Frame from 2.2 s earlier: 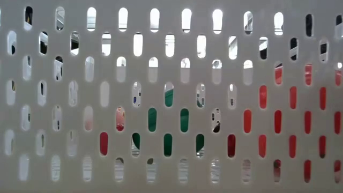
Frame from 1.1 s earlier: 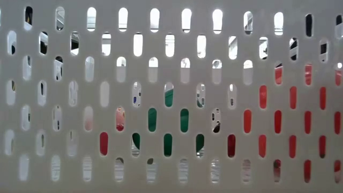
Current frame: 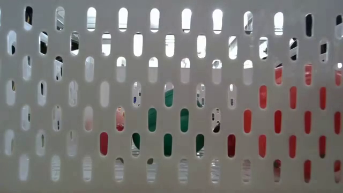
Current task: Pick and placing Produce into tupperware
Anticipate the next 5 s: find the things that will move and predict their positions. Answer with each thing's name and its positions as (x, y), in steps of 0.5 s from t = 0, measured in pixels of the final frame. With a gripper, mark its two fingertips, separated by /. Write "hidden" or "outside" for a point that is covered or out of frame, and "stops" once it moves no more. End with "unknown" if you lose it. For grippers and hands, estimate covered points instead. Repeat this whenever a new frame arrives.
black robot gripper: (67, 58)/(80, 54) (65, 57)/(79, 53) (58, 38)/(76, 34) outside outside outside (97, 38)/(121, 38) (101, 59)/(127, 59) (95, 71)/(126, 72) (98, 81)/(130, 81) (105, 91)/(139, 90)

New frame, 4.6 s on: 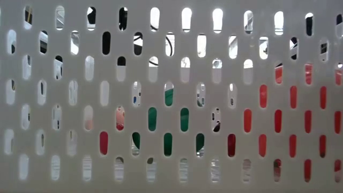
black robot gripper: (99, 83)/(131, 83) (106, 92)/(140, 91) (112, 97)/(144, 95) (114, 101)/(146, 98) (114, 101)/(146, 98) (114, 103)/(146, 100) (116, 106)/(147, 102) (114, 97)/(146, 95) (114, 100)/(147, 98) (115, 103)/(149, 101) (116, 107)/(150, 104)

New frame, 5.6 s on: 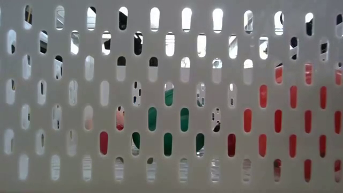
black robot gripper: (119, 110)/(151, 107) (119, 110)/(151, 107) (118, 109)/(150, 106) (115, 101)/(147, 98) (107, 90)/(139, 89) (96, 78)/(129, 78) (96, 78)/(129, 78) (96, 79)/(129, 79) (99, 81)/(131, 81) (109, 95)/(142, 93) (115, 104)/(148, 101)

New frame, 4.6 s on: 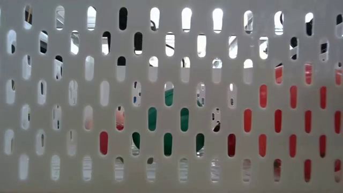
black robot gripper: (111, 98)/(145, 95) (116, 106)/(149, 103) (117, 108)/(150, 105) (118, 110)/(150, 107) (119, 110)/(150, 107) (119, 110)/(150, 107) (119, 110)/(150, 107) (119, 110)/(150, 107) (120, 110)/(149, 107) stops

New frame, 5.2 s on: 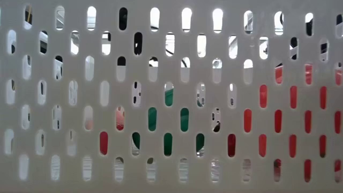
orange produce: hidden (134, 102) (132, 92) (130, 80) (122, 54) (116, 38) (114, 9) hidden hidden hidden hidden
black robot gripper: (121, 107)/(148, 105) (121, 103)/(147, 101) (118, 93)/(147, 92) (115, 81)/(145, 79) (106, 54)/(137, 52) (99, 38)/(133, 35) (94, 13)/(132, 5) outside outside outside outside

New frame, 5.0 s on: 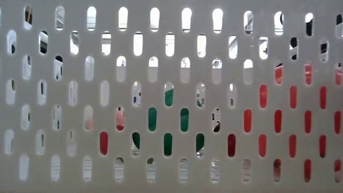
orange produce: hidden hidden (133, 0) (132, 19) (133, 26) (135, 33) (135, 41) (131, 53) (111, 116) (110, 122) (110, 122)
green produce: (168, 124) (168, 124) (168, 124) (168, 124) (168, 124) (168, 124) (168, 124) (168, 124) (186, 124) (196, 125) (196, 125)
dark red produce: (110, 141) (110, 141) (110, 141) (110, 141) (110, 141) (110, 141) (110, 141) (110, 141) (119, 144) stops
black robot gripper: outside outside (111, 4)/(156, 5) (103, 15)/(163, 15) (103, 20)/(165, 20) (103, 25)/(166, 25) (102, 32)/(167, 32) (96, 46)/(166, 46) (86, 99)/(150, 102) (99, 62)/(155, 62) (110, 24)/(161, 26)

